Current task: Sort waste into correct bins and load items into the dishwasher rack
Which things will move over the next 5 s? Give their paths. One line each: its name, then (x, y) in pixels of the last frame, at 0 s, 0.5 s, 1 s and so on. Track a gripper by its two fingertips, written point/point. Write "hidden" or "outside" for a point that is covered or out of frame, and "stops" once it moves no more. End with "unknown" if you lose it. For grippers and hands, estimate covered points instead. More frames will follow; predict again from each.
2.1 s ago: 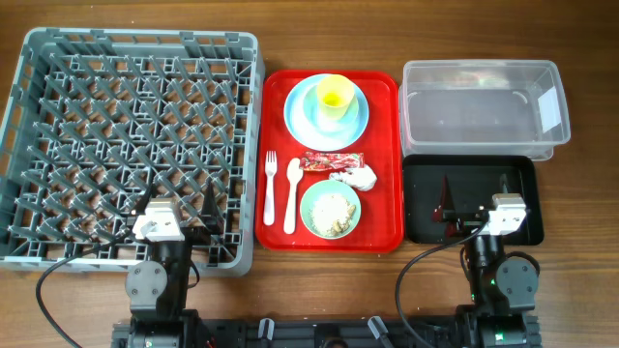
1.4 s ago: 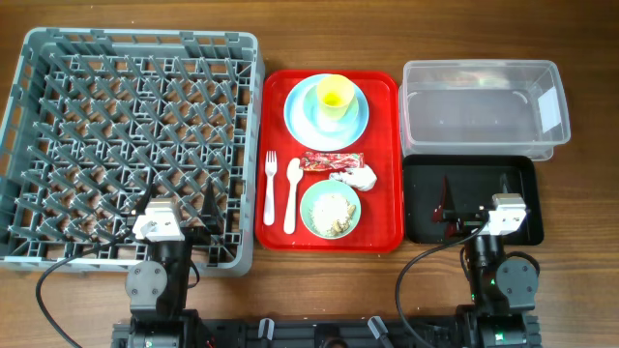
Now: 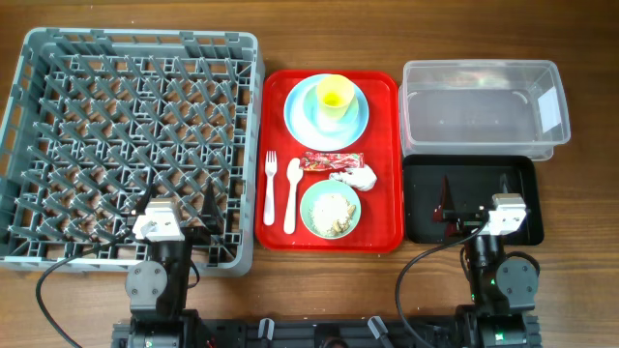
robot's left gripper: (155, 185)/(207, 183) (137, 170)/(198, 176) (136, 99)/(201, 102) (231, 132)/(231, 132) (275, 197)/(278, 197) (286, 198)/(294, 199) (288, 209)/(297, 209) (295, 206)/(306, 205) (291, 193)/(297, 193) (290, 185)/(296, 185) (291, 192)/(292, 192)

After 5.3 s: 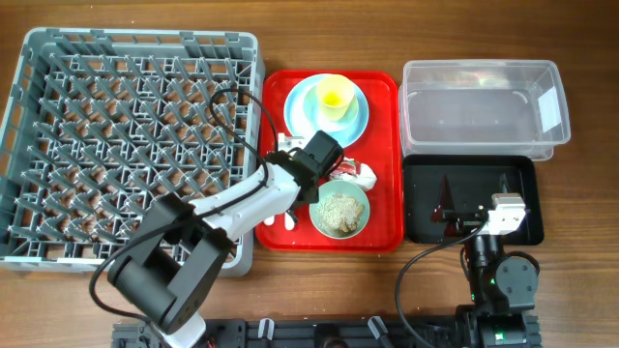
white plastic spoon: (292, 192) hidden hidden (235, 162) (240, 161) stops
white plastic fork: (270, 188) (270, 188) (270, 188) (270, 188) (270, 188) (270, 188) (270, 188) (270, 188) (274, 187) (281, 187) (289, 187)
robot's left gripper: (289, 188)/(289, 188) (276, 153)/(277, 154) (223, 146)/(223, 146) (230, 155)/(230, 155) (232, 150)/(237, 150) (230, 150)/(240, 150) (264, 168)/(271, 167) (280, 188)/(287, 188) (269, 186)/(281, 186) (277, 185)/(286, 184) (295, 183)/(295, 183)

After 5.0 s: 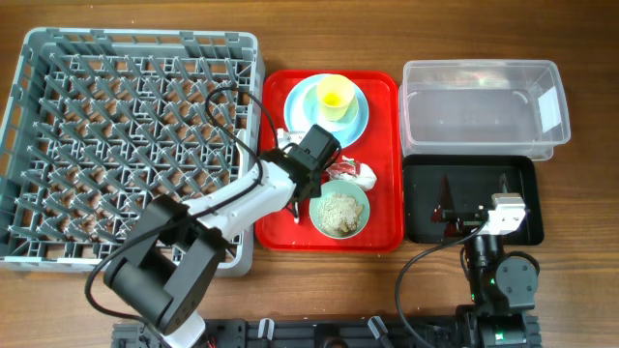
white plastic fork: (289, 187) (286, 191) hidden hidden (233, 153) stops
robot's left gripper: (294, 184)/(294, 184) (279, 171)/(279, 171) (234, 137)/(234, 137) (227, 142)/(227, 142) (220, 146)/(232, 146) (225, 146)/(227, 146) (213, 138)/(218, 138) (222, 130)/(232, 129) (229, 130)/(236, 130) (232, 129)/(238, 130) (238, 132)/(238, 132)

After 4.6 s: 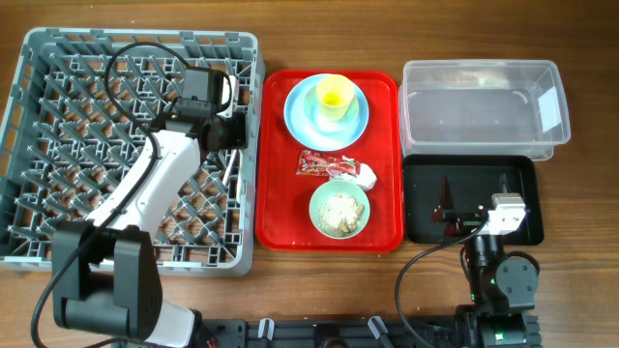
robot's left gripper: (233, 130)/(239, 130) (238, 132)/(238, 132) (229, 114)/(229, 114) (224, 131)/(224, 131) (211, 133)/(229, 130) (115, 121)/(163, 91) (105, 124)/(151, 92) stops
robot's right gripper: (445, 176)/(499, 175) (445, 176)/(499, 175) (445, 176)/(499, 175) (445, 176)/(499, 175) (445, 176)/(499, 175) (445, 176)/(499, 175) (427, 182)/(472, 175) (429, 120)/(468, 123) (309, 221)/(325, 217) (305, 217)/(319, 213) (315, 219)/(315, 219)

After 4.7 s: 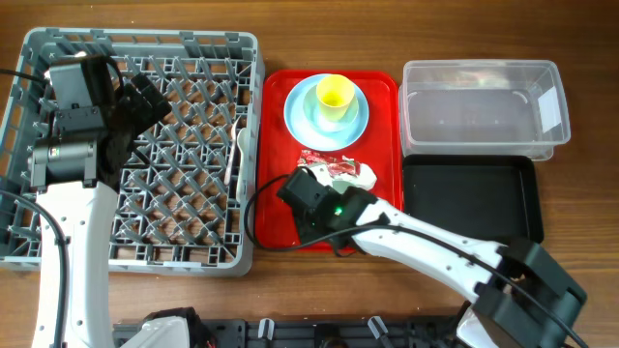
mint green bowl: (339, 209) (339, 209) (410, 189) (460, 183) (462, 182) (455, 175) (477, 179) (472, 188) (466, 186) (460, 179) (434, 173)
rice and food scraps: hidden hidden hidden (462, 189) hidden hidden (483, 215) (483, 211) stops
robot's right gripper: (306, 219)/(320, 215) (319, 221)/(320, 221) (374, 195)/(375, 194) (446, 170)/(446, 170) (470, 173)/(470, 173) (460, 166)/(460, 166) (490, 164)/(490, 164) (488, 173)/(488, 173) (479, 179)/(479, 179) (477, 172)/(477, 173) (458, 150)/(458, 150)

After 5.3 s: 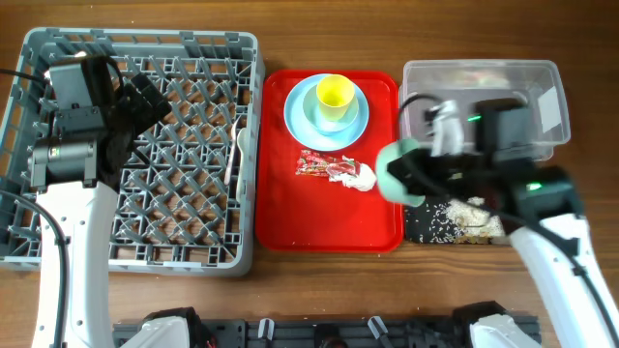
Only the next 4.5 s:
mint green bowl: (402, 172) (370, 188) (338, 203) (319, 213) stops
red candy wrapper: (328, 164) (328, 164) (328, 164) (328, 164) (327, 165) (324, 168) (318, 172) stops
robot's right gripper: (384, 170)/(384, 170) (298, 213)/(298, 213) (295, 215)/(300, 213) (328, 163)/(352, 158) (352, 174)/(378, 172) (359, 184)/(368, 184) (381, 141)/(384, 141) (460, 108)/(478, 114) (447, 117)/(480, 124) (367, 177)/(369, 177)

